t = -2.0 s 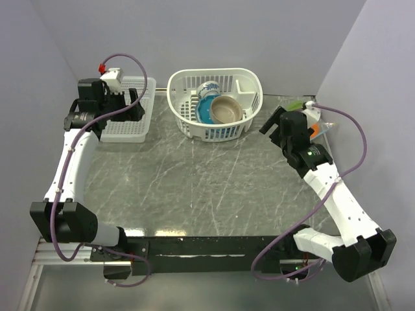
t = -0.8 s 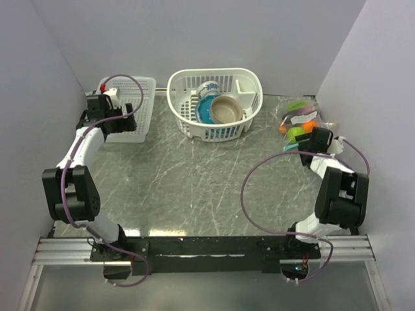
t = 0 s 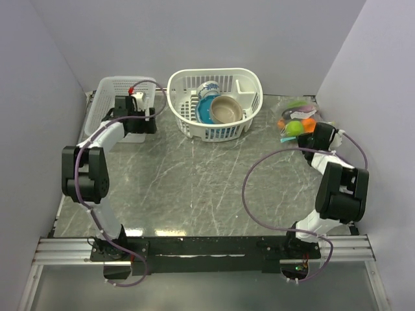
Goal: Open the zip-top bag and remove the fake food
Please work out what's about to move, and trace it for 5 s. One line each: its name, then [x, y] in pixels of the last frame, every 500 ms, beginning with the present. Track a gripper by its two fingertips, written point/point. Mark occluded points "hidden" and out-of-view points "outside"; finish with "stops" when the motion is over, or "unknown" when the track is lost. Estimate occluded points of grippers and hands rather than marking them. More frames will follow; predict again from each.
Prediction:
white perforated tray: [119, 109] [119, 118] [140, 154] [141, 155] [141, 155] [145, 156] [173, 190] [192, 193] [211, 184] [214, 185] [215, 185]
clear zip-top bag: [300, 119] [298, 126] [290, 128] [291, 120] [293, 119] [292, 111] [294, 115] [294, 113] [283, 110] [242, 99] [171, 117]
green fake apple: [294, 128] [294, 122] [292, 117] [293, 109] [296, 105] [296, 100] [298, 102] [297, 101] [285, 98] [240, 85] [166, 114]
fake orange: [309, 125] hidden [302, 128] [307, 120] [310, 120] [310, 114] [312, 117] [312, 115] [301, 111] [259, 91] [176, 104]
fake meat slab: [296, 117] [292, 131] [284, 137] [285, 129] [287, 130] [285, 123] [288, 127] [288, 125] [278, 123] [240, 111] [172, 129]
robot's left gripper: [137, 129]/[156, 129] [142, 144]/[159, 145] [168, 177]/[179, 185] [104, 113]/[127, 116] [100, 135]/[120, 132] [118, 146]/[124, 146] [157, 164]/[159, 165] [174, 168]/[176, 168] [183, 170]/[193, 167] [181, 155]/[195, 149] [95, 111]/[116, 114]
robot's right gripper: [298, 137]/[298, 137] [301, 116]/[301, 116] [302, 106]/[302, 106] [302, 99]/[302, 99] [309, 88]/[309, 88] [310, 84]/[310, 84] [309, 86]/[309, 86] [310, 85]/[310, 85] [304, 84]/[304, 84] [259, 62]/[259, 62] [157, 94]/[157, 94]

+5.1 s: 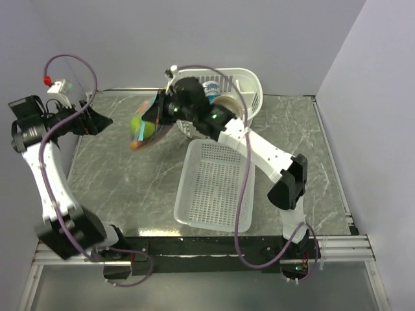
clear zip-top bag: [149, 124] [144, 138] [134, 152] [144, 155] [161, 159] [158, 158] [152, 158] [143, 150] [135, 141] [149, 148] [155, 149]
green fake apple: [143, 126] [136, 138] [129, 148] [140, 156] [157, 158] [156, 157] [151, 158] [147, 150] [143, 142] [156, 148] [158, 151]
fake orange: [149, 110] [144, 126] [137, 142] [142, 143] [151, 146] [149, 149] [142, 152] [132, 144] [121, 137] [134, 144] [138, 143]
fake meat slab: [150, 137] [146, 152] [134, 165] [143, 168] [161, 168] [161, 167] [155, 168] [144, 158] [134, 148] [150, 155] [156, 158]
robot's left gripper: [96, 118]/[112, 120] [108, 140]/[122, 148] [108, 142]/[123, 152] [100, 124]/[112, 128] [115, 136]/[119, 138] [128, 137]/[134, 151] [134, 129]/[138, 143] [129, 128]/[129, 129] [123, 124]/[123, 124] [131, 127]/[131, 128] [130, 123]/[130, 124]
robot's right gripper: [144, 117]/[144, 117] [128, 126]/[128, 126] [120, 132]/[120, 132] [157, 151]/[157, 151] [163, 141]/[163, 141] [156, 140]/[156, 140] [158, 151]/[158, 151] [163, 138]/[163, 138] [156, 123]/[159, 116] [136, 149]/[137, 136] [141, 153]/[140, 144]

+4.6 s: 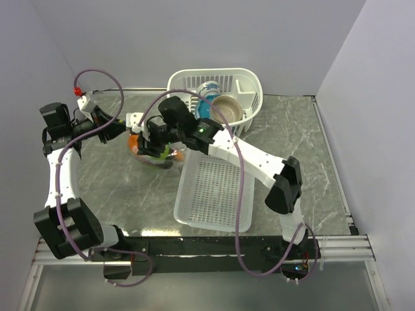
clear zip-top bag: [154, 148] [155, 149] [154, 152] [154, 155] [154, 160] [158, 157] [158, 157] [155, 155] [154, 157] stops
green fake apple: [160, 150] [157, 152] [153, 155] [155, 159] [161, 158] [165, 153] stops
fake orange: [137, 143] [138, 142] [136, 144] [138, 147] [139, 160] [143, 157] stops
fake meat slab: [156, 156] [156, 158] [153, 161] [154, 164] [153, 166] [156, 162] [157, 160] [153, 160] stops
robot's left gripper: [130, 125]/[130, 126] [130, 124]/[130, 125] [133, 128]/[133, 129] [135, 133]/[135, 133] [133, 129]/[139, 144] [139, 143]/[143, 154] [141, 140]/[143, 147] [140, 139]/[140, 139] stops
robot's right gripper: [138, 154]/[137, 142] [141, 154]/[140, 144] [140, 143]/[139, 132] [139, 146]/[139, 137] [144, 141]/[144, 141] [150, 137]/[150, 137] [149, 139]/[149, 139] [149, 139]/[149, 139] [145, 136]/[146, 130] [133, 142]/[134, 133] [133, 141]/[133, 138]

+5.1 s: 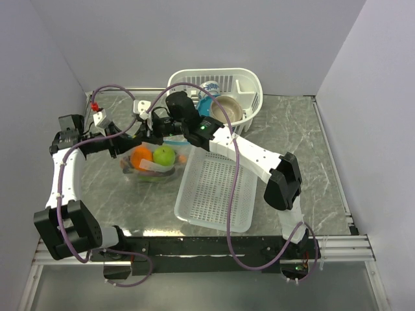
white perforated tray: [217, 185] [217, 185] [217, 185] [217, 185] [217, 185] [217, 185] [217, 185] [217, 185] [217, 185] [220, 185] [230, 185]
clear zip-top bag: [154, 159] [154, 162] [134, 154] [127, 148] [124, 144] [124, 141] [125, 135] [142, 151] [148, 177] [147, 182] [147, 182]
green fake apple: [164, 155] [165, 158] [151, 151] [139, 146] [134, 143] [134, 138] [136, 133] [150, 150] [159, 170] [160, 174] [162, 175]
fake orange: [141, 158] [143, 163] [128, 153] [114, 147] [109, 145] [111, 141] [113, 134] [129, 153] [146, 184] [149, 192] [149, 192]
fake meat slab: [153, 162] [152, 166] [133, 158] [123, 154] [120, 150] [119, 146] [122, 142] [139, 154] [138, 170] stops
robot's left gripper: [141, 142]/[141, 142] [143, 146]/[143, 146] [133, 135]/[133, 135] [117, 124]/[117, 124] [108, 122]/[108, 122] [112, 119]/[112, 119] [117, 112]/[117, 112] [135, 142]/[135, 142] [129, 142]/[136, 156] [121, 156]/[128, 165] [120, 162]/[129, 171]
robot's right gripper: [133, 140]/[133, 139] [139, 138]/[139, 137] [152, 136]/[152, 134] [166, 139]/[166, 138] [170, 141]/[171, 140] [187, 140]/[193, 134] [218, 175]/[218, 175] [234, 162]/[234, 162] [194, 148]/[204, 145] [174, 183]/[178, 180] [184, 188]/[188, 186]

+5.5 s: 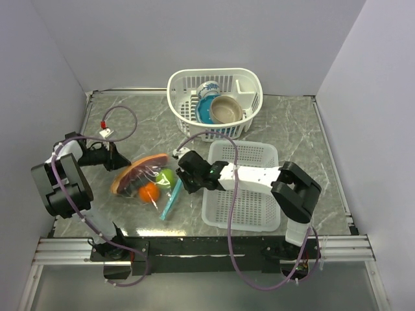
clear zip-top bag: [147, 183] [147, 185] [147, 188] [151, 169] [154, 164] [153, 164] [151, 168] [151, 171] [151, 176] [152, 176] [154, 176]
green fake apple: [165, 178] [164, 182] [163, 187] [168, 163] [171, 157] [170, 157] [172, 168] [174, 172] [175, 183] [183, 184] hidden
fake orange: [149, 192] [147, 192] [145, 192] [155, 178] [161, 174] [161, 174] [159, 180] [158, 184] [157, 187] [157, 184] [155, 183]
fake meat slab: [138, 172] [140, 171] [142, 170] [143, 165] [144, 163] [143, 164] [143, 167] [144, 168] [144, 169] [146, 167] [147, 164]
robot's left gripper: [131, 163]/[131, 163] [138, 158]/[138, 158] [142, 159]/[142, 159] [134, 160]/[134, 160] [133, 165]/[133, 165] [131, 165]/[131, 165] [132, 164]/[132, 164] [135, 161]/[135, 161] [136, 155]/[137, 156] [135, 157]/[135, 157] [134, 143]/[134, 143]
robot's right gripper: [186, 188]/[189, 185] [180, 191]/[188, 185] [172, 198]/[181, 190] [173, 207]/[176, 203] [181, 177]/[185, 173] [175, 156]/[185, 149] [161, 168]/[175, 155] [160, 173]/[174, 161] [169, 191]/[182, 178] [176, 188]/[190, 176] [194, 167]/[212, 158]

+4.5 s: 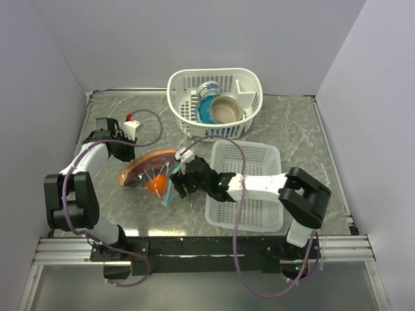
clear zip-top bag: [152, 176] [154, 176] [156, 169] [156, 155] [155, 152] [148, 151] [147, 152] [146, 151] [144, 150] [148, 153] [152, 159]
green fake apple: [184, 183] hidden hidden hidden [250, 163] hidden hidden hidden [253, 168] stops
fake orange: [158, 184] [155, 182] [154, 176] [156, 166] [157, 162] [156, 161] [156, 162] [153, 162] [150, 163] [144, 166] [147, 174]
fake meat slab: [147, 167] [147, 163] [150, 157] [153, 148] [151, 143] [144, 144] [143, 145] [142, 144] [141, 143] [147, 146] [150, 153]
robot's left gripper: [135, 157]/[135, 157] [135, 143]/[135, 143] [141, 145]/[141, 145] [143, 143]/[143, 143] [137, 149]/[137, 149] [135, 147]/[135, 147] [134, 149]/[134, 149] [135, 145]/[135, 145] [135, 144]/[135, 144] [137, 143]/[137, 143] [145, 149]/[145, 149]
robot's right gripper: [176, 187]/[190, 175] [197, 166]/[215, 158] [226, 170]/[247, 168] [214, 165]/[236, 161] [177, 158]/[198, 149] [174, 149]/[192, 142] [172, 156]/[189, 148] [173, 155]/[189, 147] [159, 162]/[175, 151] [143, 175]/[156, 161] [134, 179]/[148, 165]

